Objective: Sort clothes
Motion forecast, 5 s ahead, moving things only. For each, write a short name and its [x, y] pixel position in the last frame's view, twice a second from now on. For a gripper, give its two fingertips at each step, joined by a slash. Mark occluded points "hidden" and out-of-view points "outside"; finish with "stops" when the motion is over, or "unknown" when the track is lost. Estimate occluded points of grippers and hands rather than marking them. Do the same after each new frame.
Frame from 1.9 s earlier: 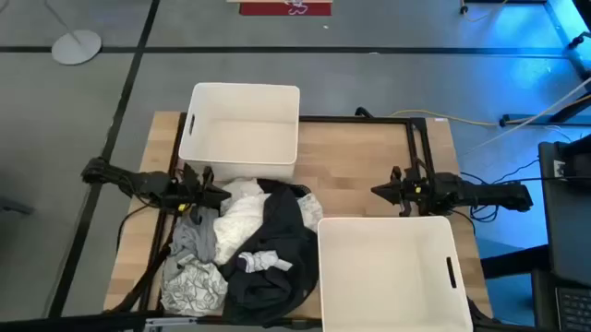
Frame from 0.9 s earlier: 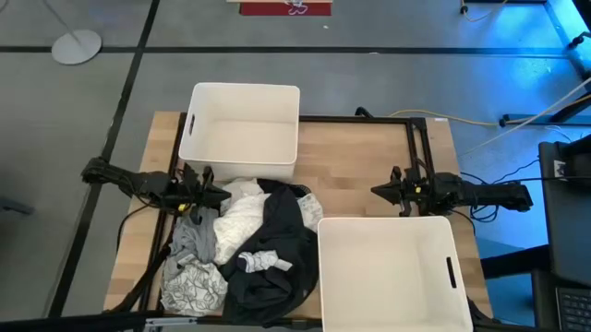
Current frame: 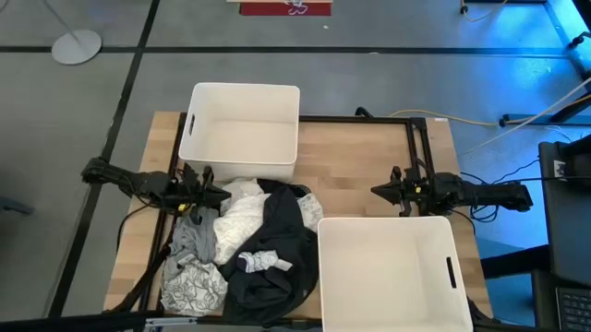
robot's left gripper: [231, 196]/[231, 196] [231, 196]/[231, 196] [220, 184]/[220, 184] [211, 163]/[211, 164] [229, 149]/[229, 150] [246, 169]/[246, 169] [254, 170]/[254, 172] [255, 159]/[260, 177] [243, 186]/[247, 204] [239, 204]/[244, 220] [244, 214]/[247, 228]
robot's right gripper: [371, 191]/[371, 191] [372, 186]/[372, 186] [372, 184]/[372, 184] [374, 181]/[374, 181] stops

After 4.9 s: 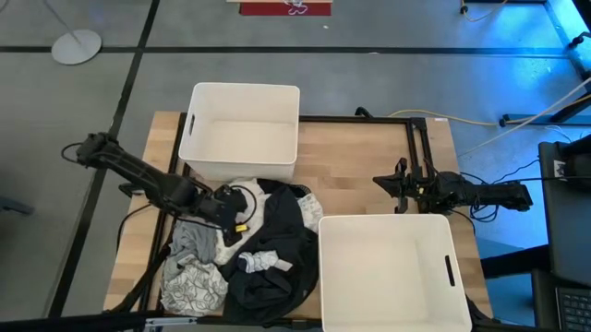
cream knit garment: [255, 222] [255, 222] [255, 220] [259, 205] [263, 182] [258, 147] [235, 116] [229, 105] [240, 102] [245, 113] [247, 128]
small white cloth: [240, 195] [240, 195] [240, 194] [240, 193] hidden [233, 204] stops
robot's left gripper: [244, 214]/[248, 229] [245, 219]/[246, 223] [251, 209]/[251, 209] [256, 176]/[256, 177] [255, 141]/[255, 142] [237, 100]/[237, 101] [174, 51]/[176, 52] [174, 18]/[177, 19] [217, 44]/[219, 45] [232, 95]/[233, 96] [235, 117]/[236, 118]

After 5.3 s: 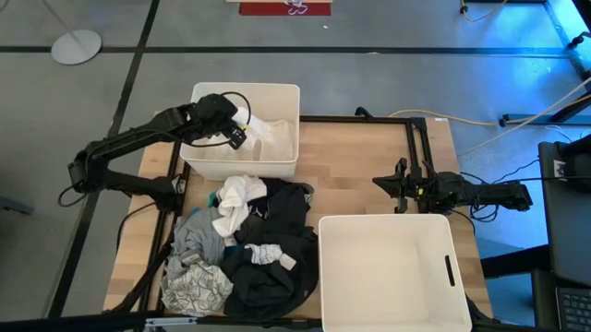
small white cloth: [236, 203] [236, 203] [236, 203] [236, 203] [237, 203] [238, 203] [240, 204] [254, 202] [266, 169] [255, 125] [247, 102]
robot's left gripper: [233, 118]/[236, 121] [233, 115]/[242, 125] [249, 149]/[254, 161] [230, 180]/[238, 189] [233, 193]/[242, 202] [238, 201]/[245, 209] [243, 207]/[244, 208] [261, 204]/[261, 204] [273, 158]/[273, 159] [263, 104]/[264, 105] [238, 93]/[239, 94]

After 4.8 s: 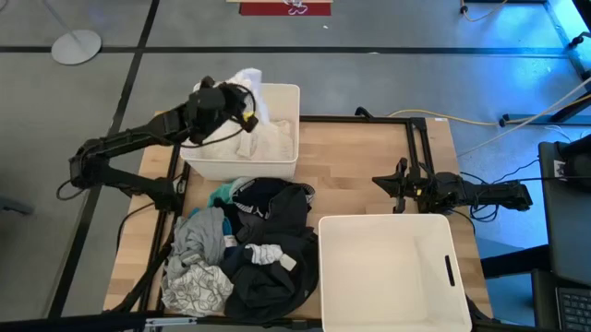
small white cloth: [248, 98] [246, 109] [247, 119] [252, 125] stops
white sock with dark toe: [268, 255] [268, 255] [268, 255] [268, 255] [268, 255] [268, 255] [268, 255] [268, 255] [269, 255] [270, 254] [271, 228]
robot's left gripper: [247, 91]/[248, 91] [236, 101]/[237, 102] [237, 108]/[246, 116] [254, 114]/[262, 126] [272, 156]/[275, 171] [277, 202]/[277, 218] [270, 233]/[270, 248] [268, 246]/[267, 261] [263, 243]/[263, 257] [263, 246]/[263, 253] [265, 245]/[265, 245]

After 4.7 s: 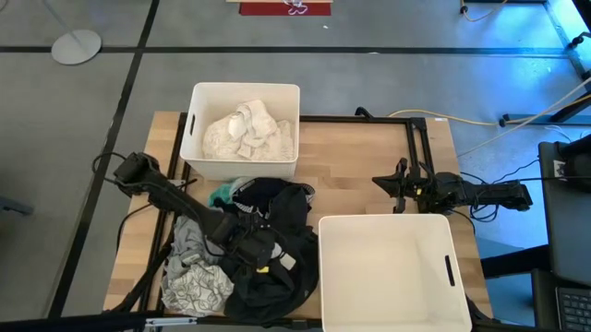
white sock with dark toe: [271, 254] [271, 211] [271, 168] [247, 112] [240, 102] [240, 111] [239, 125] [238, 141] stops
robot's left gripper: [263, 247]/[263, 249] [267, 238]/[267, 238] [260, 165]/[261, 166] [238, 111]/[239, 112] [231, 103]/[232, 104] [232, 110]/[233, 111] [228, 110]/[234, 117] [229, 118]/[238, 128] [240, 168]/[246, 179] [225, 219]/[230, 232] [211, 257]/[216, 270]

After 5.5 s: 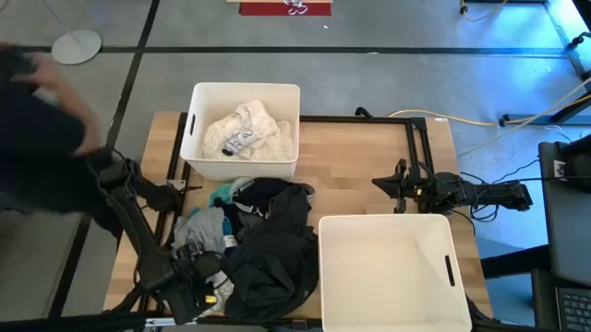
grey-white patterned garment: [197, 289] [196, 290] [196, 291] [206, 286] [223, 272] [242, 231] [254, 172] [252, 129] [245, 126] [241, 126] [243, 131]
robot's left gripper: [208, 269]/[213, 282] [204, 277]/[208, 290] [207, 290]/[207, 290] [221, 288]/[221, 289] [236, 257]/[236, 258] [252, 208]/[252, 209] [248, 127]/[249, 129] [225, 70]/[227, 71] [214, 63]/[215, 64] [231, 98]/[233, 99] [238, 107]/[243, 112]

